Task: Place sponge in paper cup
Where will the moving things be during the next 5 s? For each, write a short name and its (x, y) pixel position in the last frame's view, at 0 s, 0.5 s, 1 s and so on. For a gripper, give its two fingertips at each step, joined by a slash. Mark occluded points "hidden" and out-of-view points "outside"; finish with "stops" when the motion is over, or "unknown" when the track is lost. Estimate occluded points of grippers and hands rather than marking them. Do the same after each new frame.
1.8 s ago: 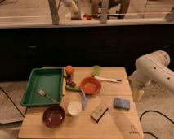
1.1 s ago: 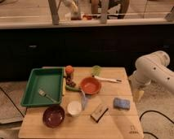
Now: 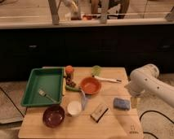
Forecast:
robot's right gripper: (132, 109)/(124, 90) (132, 111)/(123, 93) (131, 113)/(122, 95) (130, 114)/(121, 97) (130, 116)/(120, 98) (129, 116)/(120, 99) (130, 117)/(120, 100) (130, 117)/(120, 101) (131, 117)/(120, 101) stops

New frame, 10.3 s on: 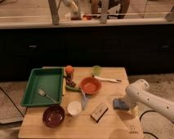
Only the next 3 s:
robot's right gripper: (132, 116)/(119, 101) (132, 116)/(119, 101) (132, 116)/(119, 101) (132, 116)/(119, 101) (131, 116)/(119, 102) (127, 111)/(122, 106) (125, 108)/(125, 108)

